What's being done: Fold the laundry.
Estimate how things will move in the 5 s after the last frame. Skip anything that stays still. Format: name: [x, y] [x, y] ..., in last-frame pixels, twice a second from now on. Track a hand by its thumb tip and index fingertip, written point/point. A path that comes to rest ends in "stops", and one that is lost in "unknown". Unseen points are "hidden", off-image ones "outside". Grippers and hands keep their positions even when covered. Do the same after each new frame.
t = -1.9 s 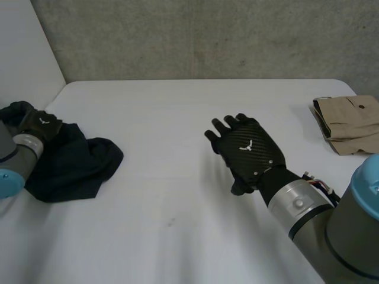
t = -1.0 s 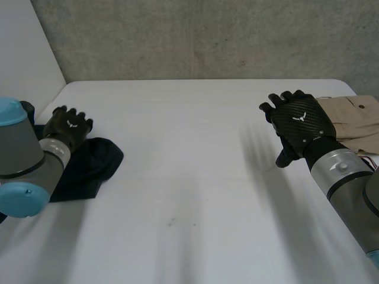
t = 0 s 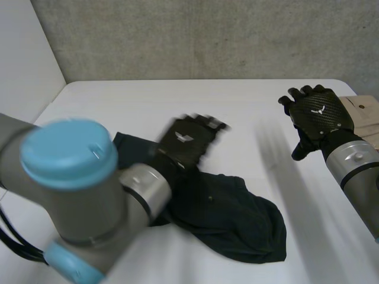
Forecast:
dark shorts: [195, 198] [185, 188] [153, 145] [219, 193] [233, 207] [220, 160] [179, 77] [160, 171] [156, 170] [166, 164] [171, 162]
left robot hand: [198, 169]/[227, 127] [119, 146]/[129, 114] [122, 74]/[128, 46] [228, 151]/[247, 115] [210, 167]/[228, 132] [174, 118]/[184, 95] [135, 71]/[141, 47] [158, 207]/[166, 162] [186, 132]/[193, 111] [164, 114]/[172, 97] [149, 104]/[157, 90]
right robot hand: [295, 157]/[280, 101] [285, 179]/[265, 124] [284, 183]/[265, 129] [305, 167]/[289, 112] [281, 202]/[268, 145] [276, 144]/[265, 115] [254, 53]/[241, 37] [226, 157]/[210, 137] [222, 153]/[204, 121] [239, 161]/[222, 122] [254, 172]/[241, 129]

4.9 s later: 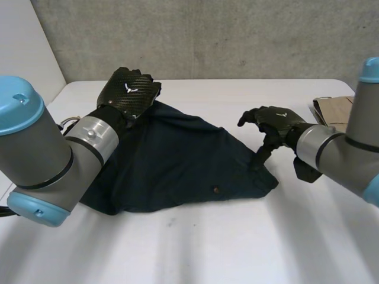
dark shorts: [172, 163] [169, 160] [178, 118] [198, 151] [181, 27] [188, 114] [194, 182] [194, 176] [195, 170] [195, 153] [194, 89]
left robot hand: [151, 105]/[159, 91] [141, 101]/[148, 84] [118, 70]/[126, 52] [120, 102]/[126, 88] [83, 3]/[86, 0] [105, 121]/[111, 110] [122, 212]/[131, 195] [119, 194]/[127, 177] [115, 176]/[123, 159] [115, 134]/[122, 118] [113, 67]/[116, 49]
right robot hand: [253, 167]/[239, 125] [257, 191]/[248, 144] [280, 83]/[269, 64] [272, 101]/[261, 86] [278, 3]/[266, 0] [273, 119]/[262, 109] [269, 209]/[259, 193] [269, 193]/[257, 178] [268, 178]/[256, 163] [267, 141]/[254, 127] [266, 65]/[255, 47]

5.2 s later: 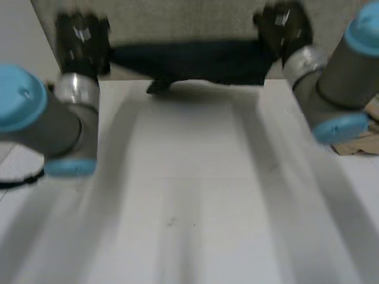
dark shorts: [192, 64] [198, 167] [198, 196] [198, 202] [198, 202] [198, 202] [198, 202] [198, 202] [192, 203] stops
left robot hand: [108, 59]/[109, 38] [126, 214]/[134, 196] [107, 198]/[125, 148] [116, 182]/[133, 135] [132, 166]/[144, 131] [147, 149]/[156, 127] [147, 149]/[155, 125] [148, 144]/[155, 131] [128, 146]/[134, 130] [126, 155]/[133, 134] [125, 151]/[130, 137]
right robot hand: [268, 47]/[256, 27] [265, 200]/[252, 185] [275, 230]/[262, 213] [275, 234]/[262, 217] [273, 232]/[260, 215] [271, 231]/[258, 213] [271, 231]/[258, 213] [272, 230]/[259, 212] [273, 231]/[259, 213] stops

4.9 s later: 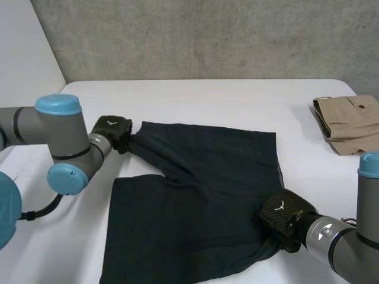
dark shorts: [191, 204] [189, 204] [187, 205] [185, 203] [186, 199] [188, 187] [192, 165] [195, 147] [194, 147] [219, 153] [242, 162]
left robot hand: [125, 149]/[130, 136] [123, 160]/[130, 140] [117, 163]/[123, 143] [116, 181]/[121, 166] [129, 236]/[136, 219] [138, 241]/[146, 220] [142, 169]/[149, 140] [137, 106]/[144, 64] [134, 139]/[141, 93] [133, 159]/[140, 107] [145, 144]/[152, 85]
right robot hand: [271, 232]/[256, 215] [271, 233]/[257, 216] [271, 234]/[258, 217] [270, 226]/[256, 209] [266, 204]/[253, 188] [261, 178]/[250, 161] [254, 146]/[245, 123] [253, 125]/[243, 88] [257, 147]/[247, 124] [289, 150]/[279, 135] [282, 152]/[270, 135]

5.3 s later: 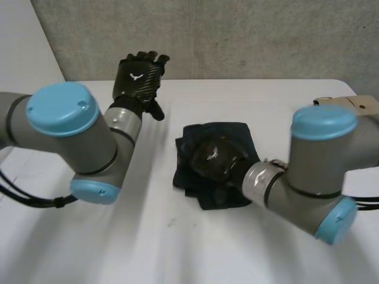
dark shorts: [219, 166] [221, 167] [221, 168] [221, 168] [221, 168] [221, 162] [221, 156] [221, 150] [282, 124] [325, 102] [345, 111]
left robot hand: [161, 118]/[168, 57] [205, 163]/[221, 111] [193, 174]/[207, 125] [208, 146]/[241, 78] [205, 161]/[238, 94] [205, 162]/[238, 96] [205, 163]/[238, 97] [204, 164]/[237, 99] [204, 168]/[235, 103] [203, 169]/[232, 105] [202, 170]/[230, 106]
right robot hand: [204, 177]/[189, 159] [251, 161]/[237, 117] [262, 174]/[245, 134] [268, 192]/[253, 135] [243, 211]/[223, 164] [243, 195]/[226, 157] [244, 179]/[229, 149] [244, 163]/[232, 142] [302, 128]/[291, 108] [336, 80]/[326, 59] outside

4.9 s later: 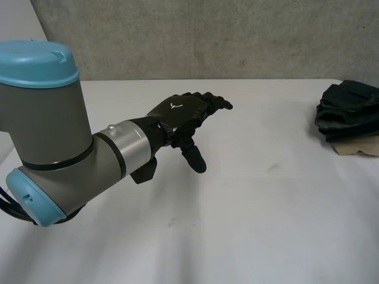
dark shorts: [353, 111] [311, 111] [320, 96] [325, 115] [326, 116] [325, 121] [300, 73] [274, 87] [259, 167] [262, 172] [256, 169]
left robot hand: [203, 170]/[231, 107] [200, 166]/[228, 104] [200, 167]/[227, 105] [200, 171]/[227, 109] [200, 173]/[226, 112] [200, 174]/[226, 114] [191, 163]/[214, 103] [181, 151]/[199, 89] [174, 143]/[187, 80] [214, 160]/[232, 129] [197, 135]/[205, 111]
right robot hand: outside [329, 84]/[317, 68] [364, 43]/[351, 11] [372, 102]/[356, 55] [358, 106]/[333, 67] [339, 117]/[316, 88] outside outside [291, 157]/[277, 139] [316, 175]/[289, 125] [310, 165]/[288, 112]

